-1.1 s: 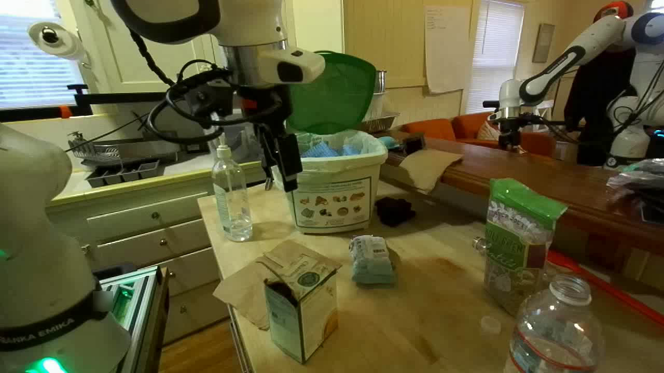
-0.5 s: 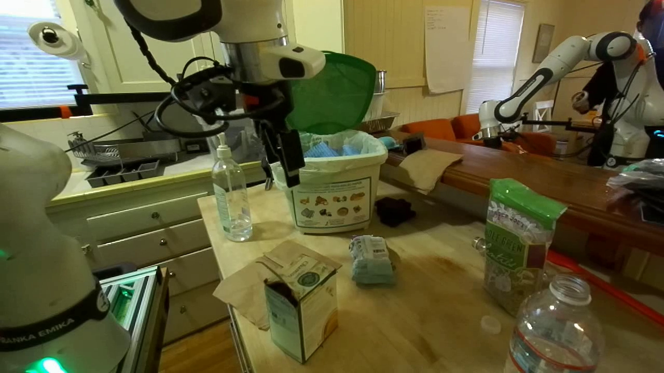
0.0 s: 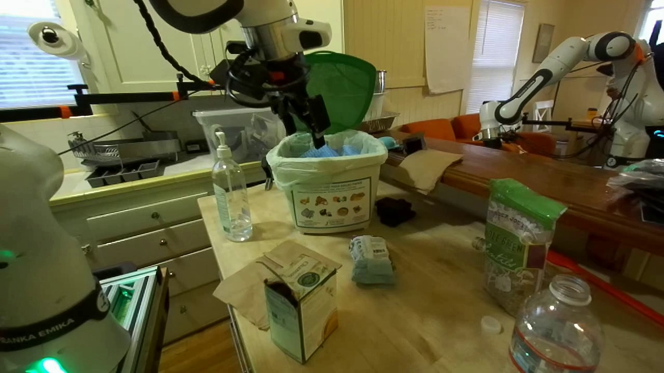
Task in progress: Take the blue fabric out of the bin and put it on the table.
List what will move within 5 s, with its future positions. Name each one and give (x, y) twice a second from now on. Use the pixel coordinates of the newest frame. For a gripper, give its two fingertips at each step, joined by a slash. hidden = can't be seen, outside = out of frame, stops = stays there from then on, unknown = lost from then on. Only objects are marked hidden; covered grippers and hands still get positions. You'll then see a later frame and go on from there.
blue striped fabric: (328, 162) (328, 162) (328, 162) (328, 162) (328, 162) (329, 162) (328, 157) (327, 140) (335, 131) (350, 129) (361, 149)
gripper: (320, 147)/(293, 135) (324, 150)/(295, 139) (325, 152)/(294, 144) (337, 148)/(306, 143) (335, 157)/(308, 153) (329, 162)/(320, 160) (332, 152)/(332, 152) (335, 125)/(334, 125) (342, 93)/(342, 93) (348, 67)/(347, 67) (355, 78)/(354, 78)

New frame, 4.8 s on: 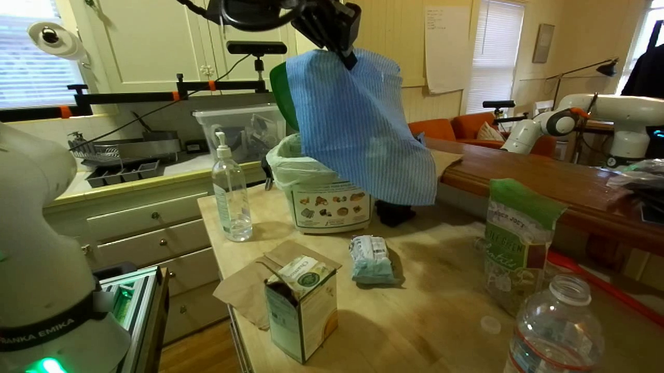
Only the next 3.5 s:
blue striped fabric: (358, 128) (366, 179) (374, 230) (386, 275) (380, 298) (375, 308) (377, 317) (378, 320)
gripper: (352, 67)/(351, 67) (356, 107)/(356, 107) (371, 155)/(370, 155) (392, 207)/(391, 207) (393, 244)/(390, 238) (401, 253)/(389, 225) (416, 222)/(400, 190) (397, 190)/(387, 163)

